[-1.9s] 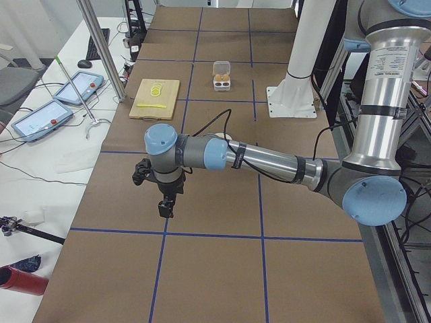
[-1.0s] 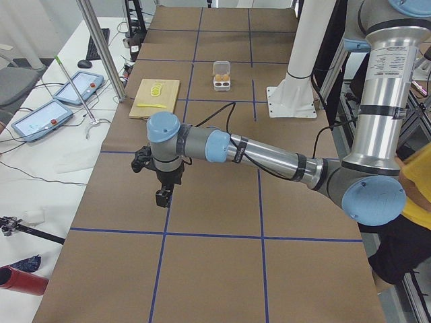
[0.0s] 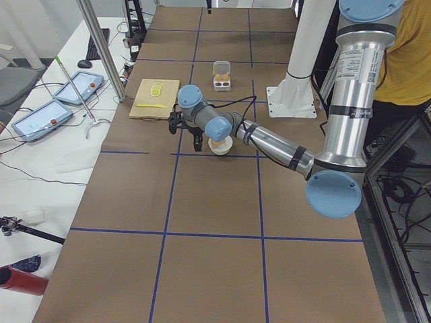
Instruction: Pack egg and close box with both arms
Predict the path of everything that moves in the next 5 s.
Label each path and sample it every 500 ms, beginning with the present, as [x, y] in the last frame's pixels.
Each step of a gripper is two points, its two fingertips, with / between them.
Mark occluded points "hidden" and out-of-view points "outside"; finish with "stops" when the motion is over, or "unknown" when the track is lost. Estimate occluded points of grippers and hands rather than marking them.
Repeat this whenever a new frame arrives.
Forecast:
robot's left gripper: [200, 150]/[201, 132] [216, 141]/[213, 125] [220, 140]/[217, 127] [221, 143]/[218, 131] [221, 142]/[219, 133] stops

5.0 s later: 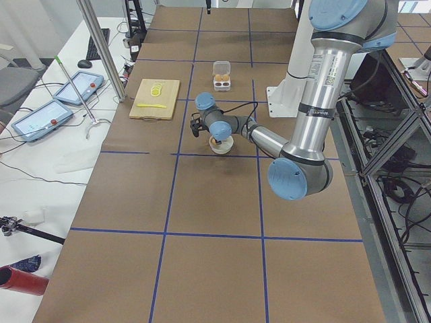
brown egg: [214, 141] [215, 134] [214, 119] [213, 101] [212, 84] [216, 82] [220, 80] [222, 80] [223, 81] stops
robot's left gripper: [220, 144]/[218, 137] [221, 139]/[219, 131] [217, 126]/[215, 118] [213, 103]/[212, 96] [216, 87]/[216, 80] [221, 82]/[221, 76] [224, 82]/[224, 76] [225, 82]/[226, 76] [225, 82]/[226, 76] [225, 84]/[226, 74] [225, 83]/[225, 72]

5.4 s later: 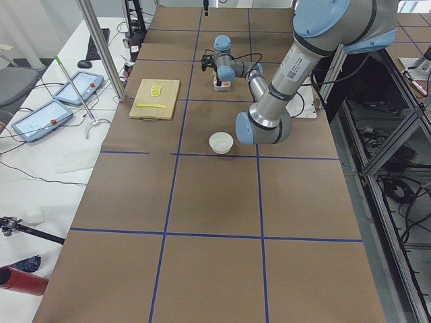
robot's left gripper: [218, 86]/[219, 75] [198, 99]/[201, 87] [173, 122]/[180, 109] [168, 142]/[178, 130] [167, 148]/[178, 136] [167, 148]/[178, 136] [163, 156]/[174, 143] [147, 182]/[161, 169] [136, 207]/[153, 192] [139, 216]/[155, 200] [147, 221]/[162, 201]
robot's right gripper: [207, 17]/[207, 12] [206, 29]/[206, 26] [213, 48]/[213, 48] [216, 64]/[216, 64] [215, 66]/[215, 66] [216, 64]/[216, 64] [211, 49]/[211, 49] [210, 29]/[210, 29] [209, 17]/[209, 17] [208, 14]/[208, 11] [205, 12]/[205, 6]

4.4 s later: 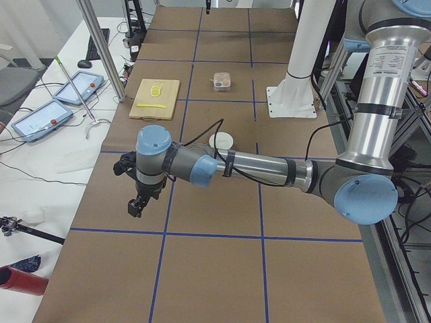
robot's left gripper: [139, 215]/[155, 199] [144, 220]/[159, 200] [159, 225]/[170, 203] [166, 228]/[173, 204] [166, 224]/[174, 201] [165, 221]/[173, 198] [166, 221]/[174, 198] [165, 218]/[173, 195] [164, 216]/[172, 194] [163, 215]/[171, 193] [163, 213]/[172, 190]

